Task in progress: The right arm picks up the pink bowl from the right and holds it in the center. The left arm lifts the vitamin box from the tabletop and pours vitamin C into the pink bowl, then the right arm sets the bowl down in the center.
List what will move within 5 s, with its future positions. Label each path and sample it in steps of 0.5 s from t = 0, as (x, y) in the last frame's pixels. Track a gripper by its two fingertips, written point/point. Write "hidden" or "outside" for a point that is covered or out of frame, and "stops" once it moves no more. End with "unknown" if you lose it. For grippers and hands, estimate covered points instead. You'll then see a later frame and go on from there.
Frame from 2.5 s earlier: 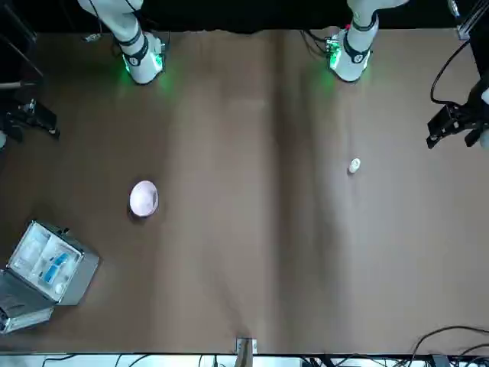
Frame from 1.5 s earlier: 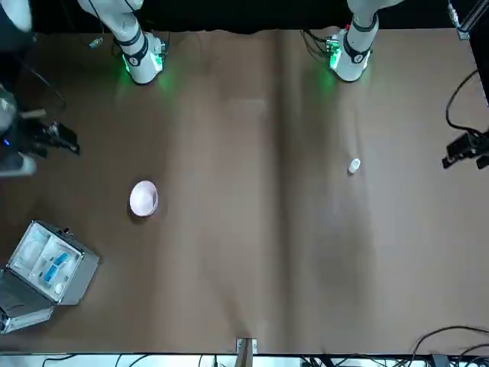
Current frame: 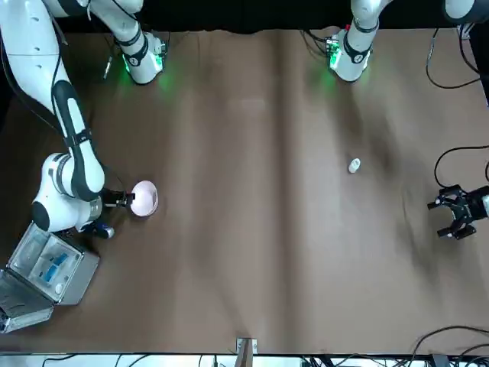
pink bowl: (144, 199) (144, 196) (145, 194) (154, 192) (178, 194) (203, 191) (230, 186) (252, 188) (257, 195) (261, 201) (261, 201)
small white vitamin bottle: (355, 166) (355, 166) (355, 166) (355, 166) (355, 166) (355, 166) (355, 166) (354, 166) (354, 168) (353, 173) (351, 191)
left gripper: (135, 196)/(131, 202) (136, 193)/(132, 199) (137, 190)/(134, 196) (145, 185)/(142, 191) (170, 183)/(167, 190) (195, 178)/(192, 185) (223, 170)/(220, 178) (247, 170)/(243, 178) (255, 176)/(250, 183) (260, 181)/(256, 188) (260, 181)/(255, 188)
right gripper: (428, 206)/(439, 234) (411, 192)/(418, 220) (395, 177)/(397, 207) (378, 165)/(376, 192) (366, 159)/(361, 184) (364, 155)/(357, 179) (361, 154)/(354, 177) (357, 156)/(350, 178) (356, 160)/(350, 176) (354, 168)/(349, 178) (350, 186)/(346, 196)

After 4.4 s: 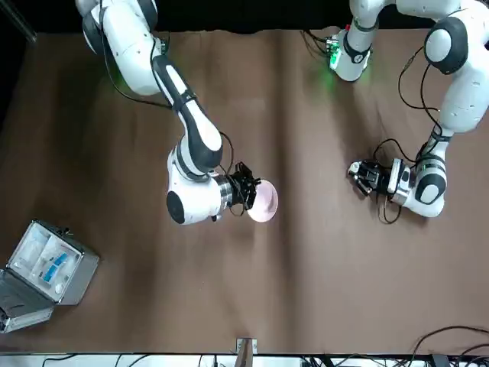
small white vitamin bottle: (354, 169) (351, 187) (339, 207) (320, 218) (298, 222) (277, 227) (270, 226) (264, 224) (259, 222) stops
right gripper: (355, 164)/(349, 174) (351, 182)/(346, 193) (338, 201)/(334, 214) (318, 211)/(315, 225) (297, 216)/(294, 230) (276, 221)/(273, 235) (268, 220)/(265, 233) (262, 219)/(259, 231) (256, 218)/(253, 229) (257, 217)/(252, 225) (256, 215)/(249, 223)

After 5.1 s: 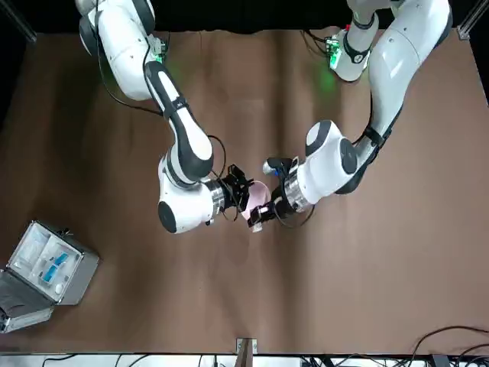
small white vitamin bottle: (256, 220) (256, 217) (256, 216) (259, 219) (259, 219) (257, 216) (258, 215) (265, 213) (272, 212) (281, 210) (314, 214)
right gripper: (256, 214)/(248, 222) (259, 212)/(249, 219) (260, 212)/(249, 218) (264, 217)/(252, 220) (265, 220)/(251, 219) (263, 217)/(248, 216) (263, 215)/(250, 216) (269, 212)/(258, 217) (274, 209)/(267, 218) (282, 206)/(277, 219) (312, 207)/(310, 223)

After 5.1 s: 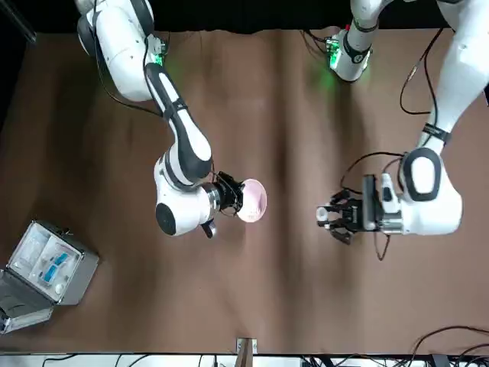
pink bowl: (251, 201) (245, 207) (247, 211) (249, 215) stops
small white vitamin bottle: (322, 215) (355, 221) (359, 217) (361, 214) (356, 212) stops
left gripper: (244, 185)/(241, 192) (239, 198)/(235, 203) (241, 205)/(237, 209) (244, 212)/(239, 214) (244, 213)/(239, 215) (244, 212)/(239, 215) (245, 212)/(240, 216) (244, 216)/(239, 222) (231, 217)/(228, 226) (186, 214)/(183, 221) (137, 207)/(135, 213)
right gripper: (320, 207)/(319, 224) (352, 214)/(352, 230) (356, 212)/(355, 225) (357, 208)/(357, 221) (354, 206)/(351, 217) (353, 205)/(351, 219) (355, 199)/(357, 227) (363, 201)/(365, 231) (368, 199)/(369, 234) (372, 194)/(372, 229) (375, 189)/(377, 226)

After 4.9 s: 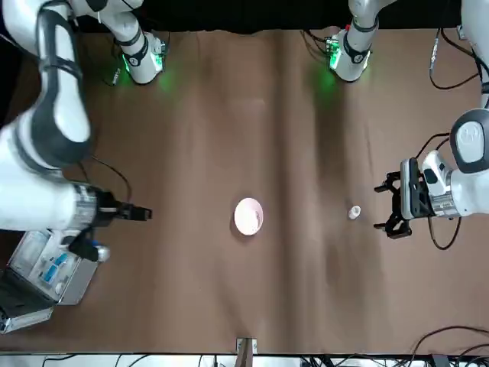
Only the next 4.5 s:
left gripper: (152, 212)/(149, 218) (103, 193)/(101, 199) (80, 173)/(79, 179) (64, 137)/(63, 142) (50, 109)/(48, 114) (44, 98)/(43, 103) (40, 92)/(38, 98) (40, 97)/(38, 102) (34, 104)/(32, 109) (42, 112)/(40, 117)
right gripper: (374, 190)/(374, 226) (377, 188)/(385, 226) (374, 183)/(395, 217) (374, 176)/(402, 203) (379, 173)/(412, 191) (394, 170)/(429, 180) (407, 161)/(443, 164) (404, 151)/(440, 151) (408, 151)/(444, 150) (409, 157)/(446, 154)

